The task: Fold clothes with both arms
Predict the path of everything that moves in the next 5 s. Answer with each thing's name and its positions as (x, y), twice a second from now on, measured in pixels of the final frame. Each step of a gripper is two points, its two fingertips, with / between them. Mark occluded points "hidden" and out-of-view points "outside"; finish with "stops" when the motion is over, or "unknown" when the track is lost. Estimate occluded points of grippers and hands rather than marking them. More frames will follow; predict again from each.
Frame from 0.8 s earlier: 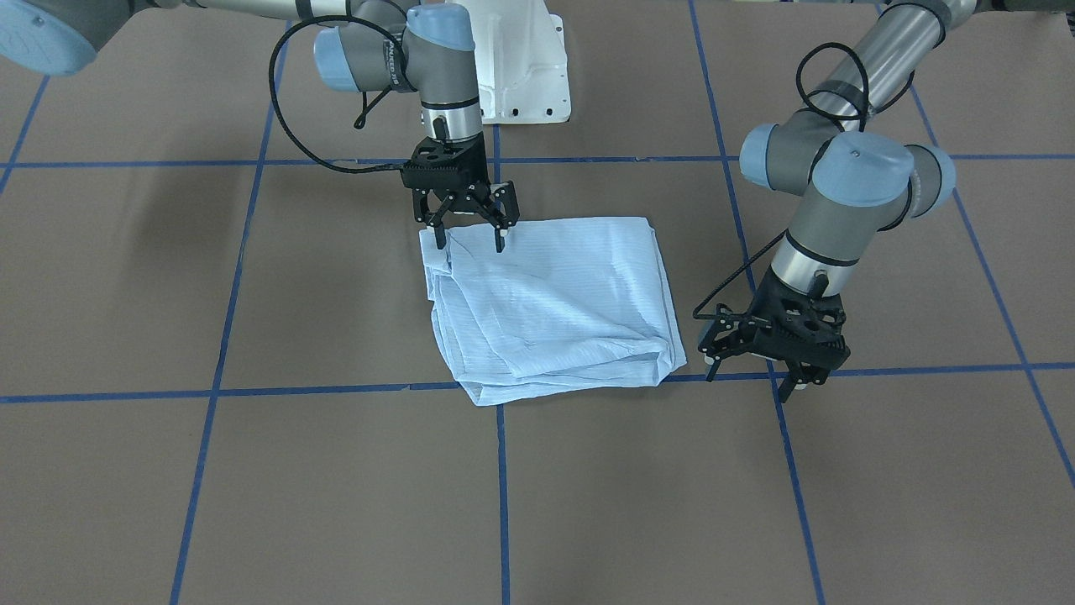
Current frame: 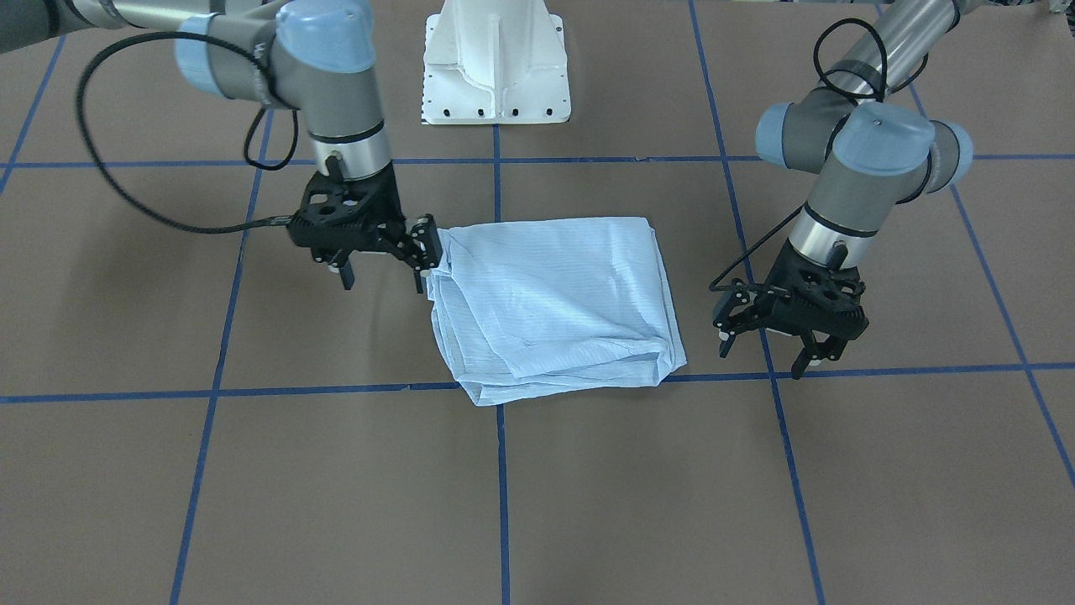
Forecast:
robot's left gripper: (791, 374)/(725, 354) (840, 345)/(774, 320) (1011, 336)/(933, 304) outside outside outside stops
robot's right gripper: (416, 291)/(349, 288) (198, 335)/(116, 342) outside outside outside outside outside outside outside stops

